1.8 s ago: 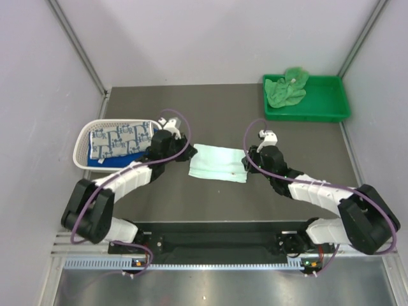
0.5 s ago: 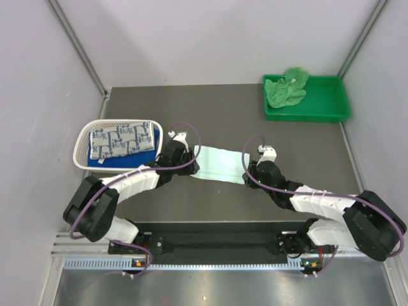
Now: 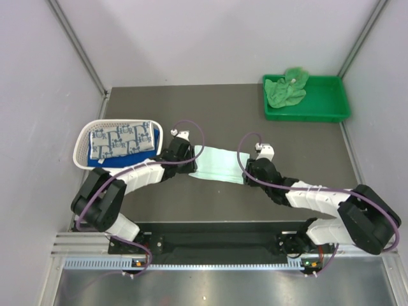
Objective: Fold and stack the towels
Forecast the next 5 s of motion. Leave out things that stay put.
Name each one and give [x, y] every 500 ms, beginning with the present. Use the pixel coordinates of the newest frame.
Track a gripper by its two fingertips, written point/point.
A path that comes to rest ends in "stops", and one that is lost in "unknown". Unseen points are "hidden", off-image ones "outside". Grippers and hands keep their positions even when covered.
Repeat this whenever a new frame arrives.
robot's left gripper: [189, 167]/[196, 167] [192, 166]/[194, 166] [193, 166]/[193, 166] [193, 163]/[193, 163] [192, 160]/[192, 160] [190, 168]/[190, 168] [184, 159]/[194, 160] [185, 162]/[197, 163] [188, 165]/[200, 164] [196, 162]/[202, 161] [198, 162]/[198, 162]
robot's right gripper: [244, 174]/[250, 174] [243, 173]/[249, 173] [245, 174]/[247, 174] [247, 171]/[247, 171] [248, 171]/[248, 171] [245, 179]/[246, 179] [246, 173]/[251, 173] [236, 169]/[240, 169] [240, 170]/[243, 170] [240, 170]/[243, 170] [239, 167]/[250, 167]

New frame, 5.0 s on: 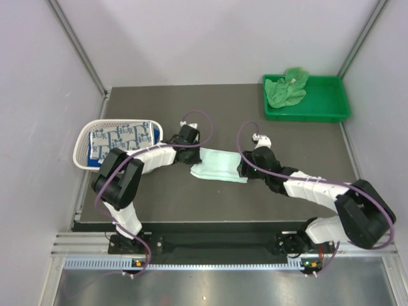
pale mint towel: [221, 165] [195, 153] [171, 138] [155, 129] [146, 126] [139, 128] [134, 133] [129, 138] [125, 141] stops
robot's left gripper: [199, 162]/[199, 162] [177, 141]/[177, 141] [153, 119]/[154, 119] [142, 111]/[142, 111] [132, 108]/[132, 108] [118, 119]/[118, 119] [100, 140]/[102, 139] [101, 145]/[115, 138] [137, 143]/[150, 137] [187, 144]/[201, 143] [204, 143]/[218, 144]
robot's right gripper: [239, 168]/[249, 168] [239, 161]/[250, 161] [232, 159]/[242, 158] [228, 155]/[237, 154] [227, 151]/[236, 150] [225, 152]/[234, 150] [223, 156]/[232, 154] [222, 157]/[231, 156] [227, 154]/[237, 152] [267, 98]/[277, 101] [286, 87]/[294, 91]

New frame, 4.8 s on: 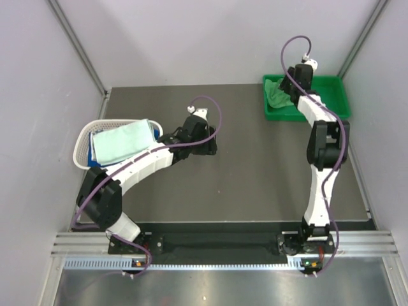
green towel: [286, 89] [286, 89] [287, 87] [280, 80] [253, 96] [225, 156] [218, 171] stops
robot's left gripper: [202, 148]/[216, 148] [205, 142]/[219, 143] [206, 144]/[219, 145] [201, 137]/[215, 138] [186, 132]/[200, 131] [197, 156]/[210, 156] [211, 160]/[223, 160] [213, 158]/[225, 158] [214, 154]/[225, 154] [220, 157]/[220, 157] [218, 143]/[218, 143]
robot's right gripper: [282, 85]/[291, 89] [287, 93]/[291, 95] [290, 89]/[291, 89] [297, 47]/[297, 47] [243, 95]/[244, 95] [245, 168]/[254, 168] [245, 174]/[252, 174] [241, 185]/[247, 185] [242, 184]/[248, 184] [242, 185]/[247, 184] [243, 178]/[249, 178]

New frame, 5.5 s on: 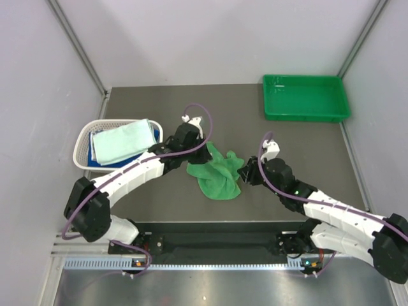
green towel: [216, 171] [216, 171] [216, 172] [216, 172] [216, 171] [216, 171] [217, 163] [222, 140] [226, 121] [220, 132] [219, 133]
robot's left gripper: [211, 158]/[211, 158] [233, 176]/[239, 176] [207, 151]/[216, 149] [187, 145]/[196, 141] [195, 143]/[202, 139] [200, 141]/[200, 141] [192, 126]/[192, 126] [180, 99]/[180, 99] [152, 66]/[152, 66] [173, 60]/[173, 60] [184, 79]/[184, 79]
robot's right gripper: [239, 170]/[245, 169] [240, 167]/[246, 166] [235, 174]/[241, 173] [231, 171]/[234, 170] [234, 169]/[234, 169] [235, 169]/[235, 169] [242, 152]/[242, 152] [266, 112]/[266, 112] [304, 75]/[304, 75] [276, 71]/[276, 71] [247, 73]/[247, 73]

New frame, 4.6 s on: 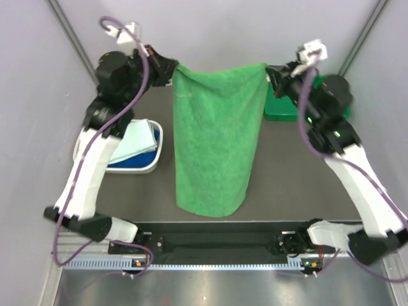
green towel: [218, 135] [219, 132] [221, 134] [220, 142] [221, 150] [221, 153] [221, 155] [221, 156] [221, 157] [221, 157] [219, 127]
robot's left gripper: [176, 61]/[176, 61] [183, 82]/[183, 82] [185, 92]/[185, 92] [187, 102]/[187, 102] [187, 133]/[187, 133] [188, 147]/[188, 147] [188, 156]/[188, 156] [189, 167]/[189, 167] [188, 173]/[188, 173] [188, 149]/[188, 149] [184, 67]/[184, 67]
robot's right gripper: [267, 66]/[267, 66] [247, 72]/[247, 72] [246, 74]/[246, 74] [251, 102]/[251, 102] [256, 130]/[256, 130] [258, 147]/[258, 147] [258, 156]/[258, 156] [257, 166]/[257, 166] [256, 173]/[256, 173] [255, 151]/[255, 151] [255, 70]/[255, 70]

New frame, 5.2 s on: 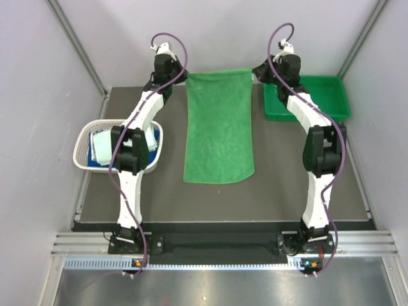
green towel: [219, 127] [219, 141] [219, 145] [219, 148] [219, 152] [219, 153] stops
robot's left gripper: [185, 72]/[185, 72] [186, 99]/[186, 99] [185, 106]/[185, 106] [184, 115]/[184, 115] [185, 136]/[185, 136] [187, 147]/[187, 147] [186, 155]/[186, 155] [185, 167]/[185, 167] [186, 173]/[186, 173] [183, 178]/[187, 177] [193, 165]/[197, 164]
robot's right gripper: [253, 71]/[253, 71] [254, 107]/[254, 107] [258, 114]/[258, 114] [261, 120]/[261, 120] [260, 143]/[260, 143] [260, 149]/[260, 149] [259, 160]/[259, 160] [256, 166]/[256, 166] [255, 169]/[255, 169] [257, 173]/[261, 174] [252, 167]/[262, 170]

